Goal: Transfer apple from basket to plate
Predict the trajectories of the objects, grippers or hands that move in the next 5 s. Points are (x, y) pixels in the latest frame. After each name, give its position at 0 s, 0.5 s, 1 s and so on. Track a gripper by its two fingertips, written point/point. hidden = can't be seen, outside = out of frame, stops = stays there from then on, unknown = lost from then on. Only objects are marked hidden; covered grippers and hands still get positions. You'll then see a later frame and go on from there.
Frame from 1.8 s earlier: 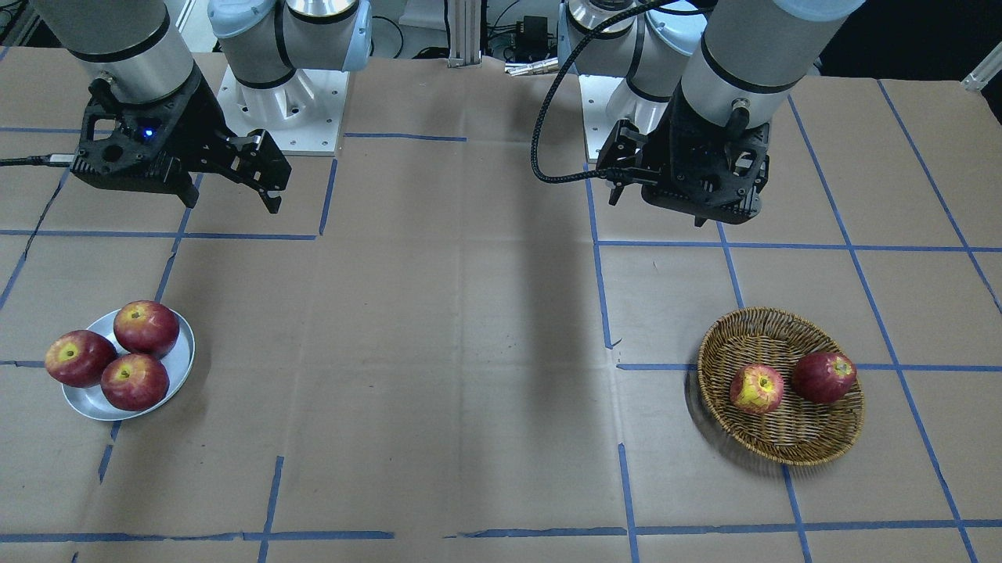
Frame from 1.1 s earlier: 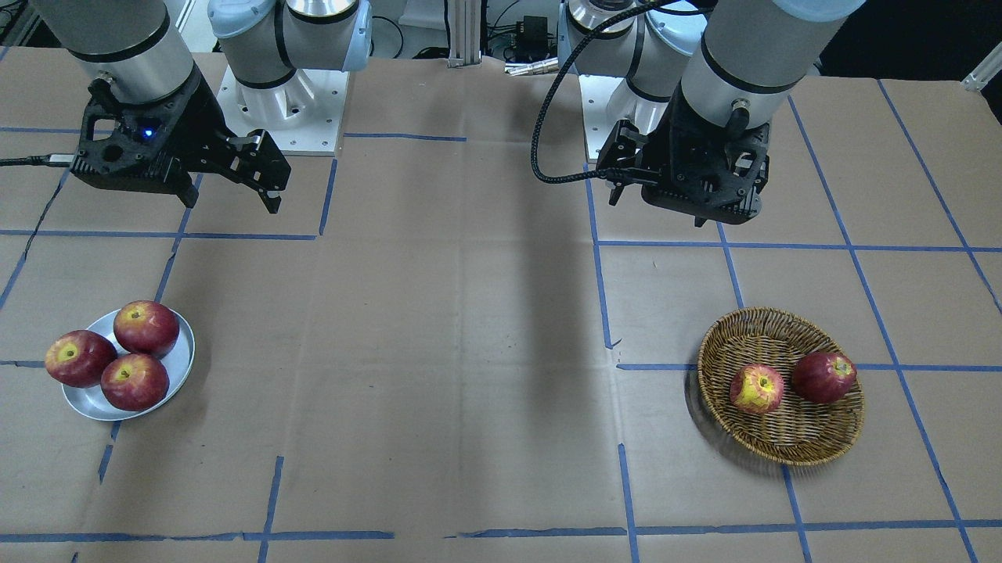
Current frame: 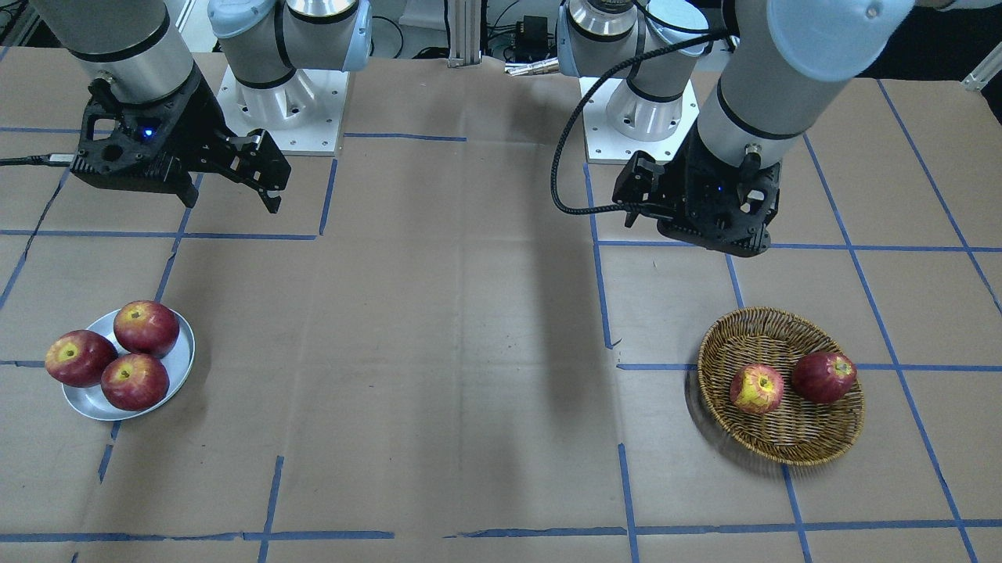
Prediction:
red and yellow apple: (756, 389) (756, 389) (756, 389) (754, 389) (750, 389) (744, 389) (634, 373) (523, 358) (468, 350) stops
robot's left gripper: (706, 243)/(632, 223) (757, 324)/(695, 304) (784, 366)/(725, 348) (789, 378)/(733, 360) (778, 381)/(736, 368) (759, 377)/(727, 369) (635, 351)/(601, 347) (520, 332)/(489, 329) (482, 341)/(453, 338) (488, 343)/(443, 338) (542, 322)/(478, 315)

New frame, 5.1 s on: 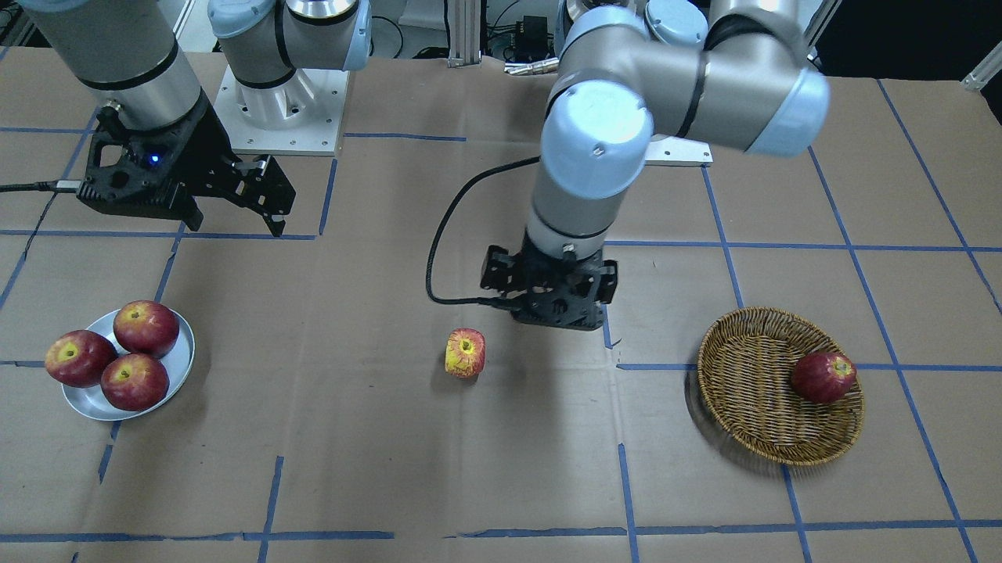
red and yellow apple: (465, 353) (465, 353) (465, 353) (465, 353) (465, 353) (401, 348) (327, 341) (252, 334) (175, 332) (99, 329) (94, 333)
robot's left gripper: (575, 307)/(508, 299) (702, 208)/(627, 198) (723, 144)/(645, 135) stops
robot's right gripper: (277, 228)/(202, 221) (333, 261)/(262, 252) (437, 310)/(373, 299) (483, 345)/(427, 335) (484, 345)/(431, 336) (475, 351)/(439, 345) (445, 354)/(413, 349) (274, 328)/(237, 324) (130, 309)/(91, 310) (119, 316)/(83, 318) (122, 323)/(74, 324)

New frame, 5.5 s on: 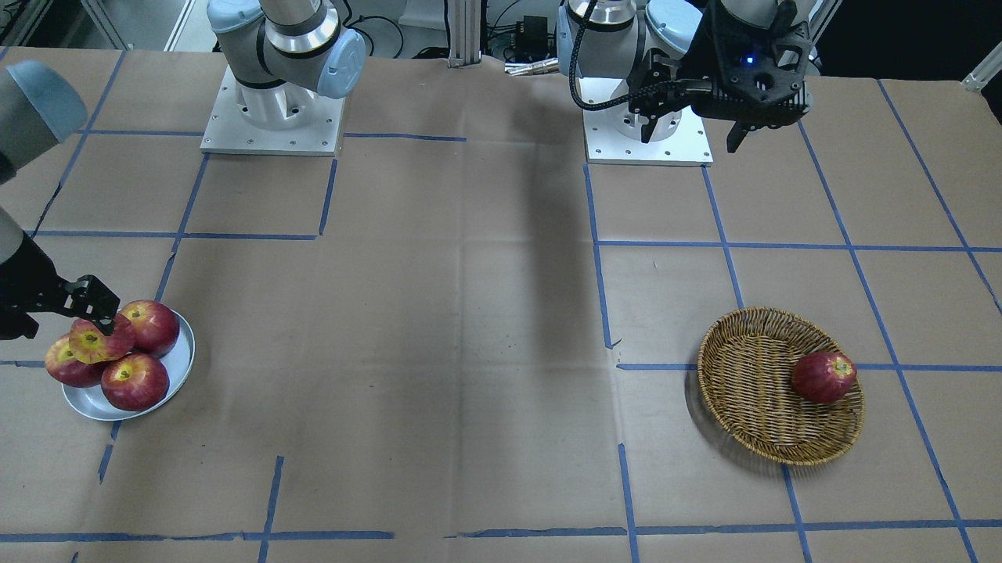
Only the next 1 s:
robot's right gripper: (99, 319)/(23, 320) (173, 257)/(94, 253) (264, 214)/(188, 209)

